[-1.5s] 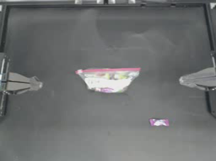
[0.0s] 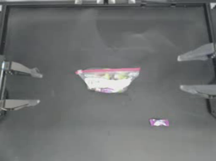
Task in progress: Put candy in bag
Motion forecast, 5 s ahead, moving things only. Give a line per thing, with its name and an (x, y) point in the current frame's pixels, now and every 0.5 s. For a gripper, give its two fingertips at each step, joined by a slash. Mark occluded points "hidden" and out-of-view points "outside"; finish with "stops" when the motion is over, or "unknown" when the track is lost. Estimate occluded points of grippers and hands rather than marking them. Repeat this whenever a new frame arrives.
left gripper: (42, 76)/(39, 101) (43, 75)/(41, 99) (44, 73)/(43, 97) (44, 73)/(43, 96) (45, 73)/(44, 95) (45, 73)/(44, 95) (45, 73)/(44, 95) (45, 73)/(44, 95) (45, 74)/(44, 95) (44, 74)/(43, 95) (43, 74)/(42, 95)
right gripper: (178, 58)/(181, 87) (152, 51)/(154, 79) (126, 44)/(127, 70) (106, 47)/(106, 71) (87, 49)/(86, 72) (80, 53)/(79, 73) (79, 56)/(78, 74) (80, 58)/(79, 74) (80, 60)/(79, 75) (80, 64)/(80, 75) (80, 67)/(80, 75)

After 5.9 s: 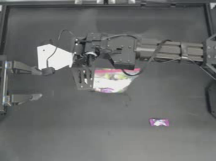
left gripper: (43, 74)/(42, 95) (43, 74)/(42, 95) (43, 74)/(42, 95) (44, 73)/(44, 94) (46, 73)/(46, 94) (55, 72)/(56, 92) (72, 68)/(74, 87) (79, 66)/(82, 85) (80, 68)/(83, 81) (82, 69)/(84, 79) (82, 70)/(84, 78)
right gripper: (80, 70)/(80, 74) (80, 71)/(80, 73) (81, 71)/(81, 73) (82, 72)/(82, 74) (87, 72)/(87, 74) (95, 72)/(95, 74) stops

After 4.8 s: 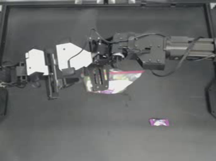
left gripper: (82, 70)/(84, 79) (82, 70)/(84, 78) (83, 73)/(83, 76) (83, 73)/(83, 76) (83, 73)/(84, 75) (84, 73)/(84, 75) (84, 74)/(84, 76) (83, 76)/(83, 77) stops
right gripper: (96, 73)/(96, 75) (96, 73)/(96, 75) (96, 73)/(96, 75) (96, 73)/(96, 75) (96, 73)/(96, 75) (96, 73)/(96, 75) (97, 73)/(97, 75) (100, 75)/(100, 77) (105, 76)/(105, 78) (112, 75)/(112, 77) (120, 74)/(120, 76)

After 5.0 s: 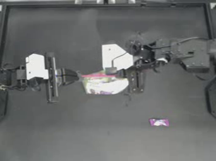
clear zip bag with pink seal: (109, 82) (109, 82) (110, 81) (110, 81) (111, 83) (112, 87) (111, 91) (111, 93) (111, 95) (112, 97) (112, 98)
left gripper: (82, 75)/(82, 77) (82, 75)/(82, 76) (82, 74)/(82, 76) (83, 74)/(83, 76) (84, 74)/(84, 76) (83, 78)/(83, 80) (83, 84)/(83, 85) (84, 86)/(84, 88) (85, 88)/(85, 90) (89, 91)/(89, 92) (92, 94)/(92, 95)
right gripper: (121, 74)/(121, 76) (131, 73)/(131, 75) (138, 72)/(138, 74) (141, 72)/(141, 74) (142, 73)/(142, 75) (143, 78)/(143, 80) (140, 84)/(140, 86) (138, 87)/(138, 89) (135, 89)/(135, 91) (134, 91)/(134, 93) (134, 93)/(134, 95)

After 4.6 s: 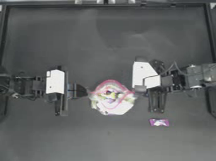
left gripper: (90, 91)/(90, 93) (93, 94)/(93, 96) (94, 96)/(94, 98) stops
right gripper: (133, 91)/(133, 93) (134, 93)/(134, 95) (133, 94)/(133, 96) (133, 95)/(133, 97) (133, 94)/(133, 98) (135, 87)/(134, 107) (141, 87)/(140, 107) (148, 95)/(147, 115) (155, 103)/(154, 123) (155, 107)/(154, 126) (154, 110)/(153, 129)

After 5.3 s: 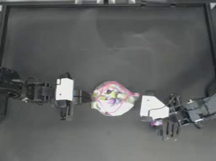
purple wrapped candy: (159, 122) (159, 122) (158, 121) hidden hidden (122, 100) (119, 98) (114, 94) (110, 91) (112, 92) (113, 92)
right gripper: (154, 112)/(152, 130) (154, 114)/(152, 129) (154, 117)/(153, 125) (154, 118)/(153, 123) (141, 111)/(141, 115) (126, 102)/(126, 106) (116, 96)/(116, 100) (112, 93)/(112, 97) (109, 89)/(108, 96) (109, 83)/(107, 102) (110, 80)/(108, 100)

